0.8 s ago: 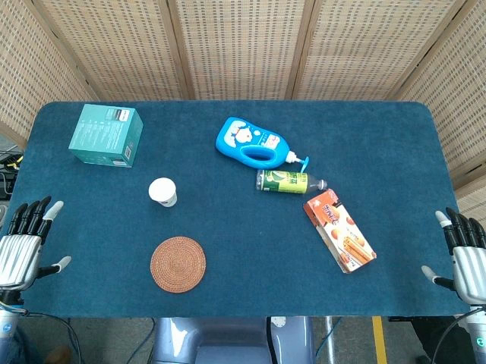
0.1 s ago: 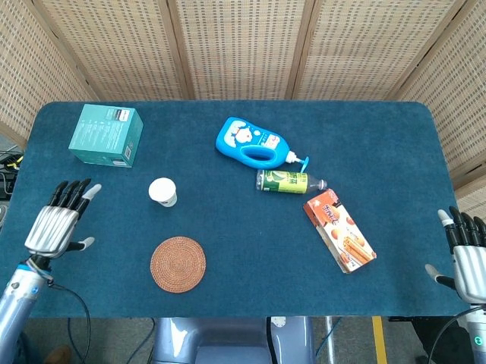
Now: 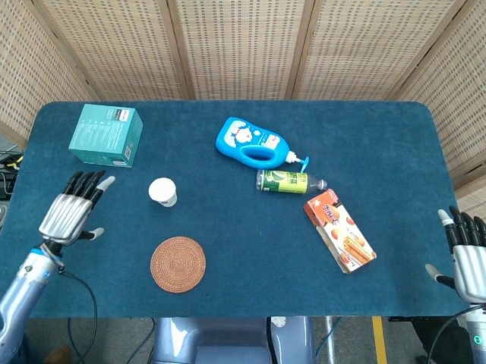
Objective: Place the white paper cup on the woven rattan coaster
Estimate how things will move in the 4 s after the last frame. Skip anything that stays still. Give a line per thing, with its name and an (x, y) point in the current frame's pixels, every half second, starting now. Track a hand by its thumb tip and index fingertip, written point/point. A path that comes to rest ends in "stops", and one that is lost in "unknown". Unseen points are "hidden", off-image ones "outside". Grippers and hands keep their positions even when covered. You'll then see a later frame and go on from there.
white paper cup: (163, 192) (163, 192) (165, 193) (166, 194) (168, 217) (172, 255) (175, 264) stops
left robot hand: (102, 231)/(113, 178) (141, 206)/(163, 161) (153, 206)/(171, 170) (164, 206)/(178, 178) (165, 229)/(184, 202) (166, 268)/(192, 242) (169, 277)/(194, 252) (165, 274)/(202, 236) (131, 250)/(153, 199)

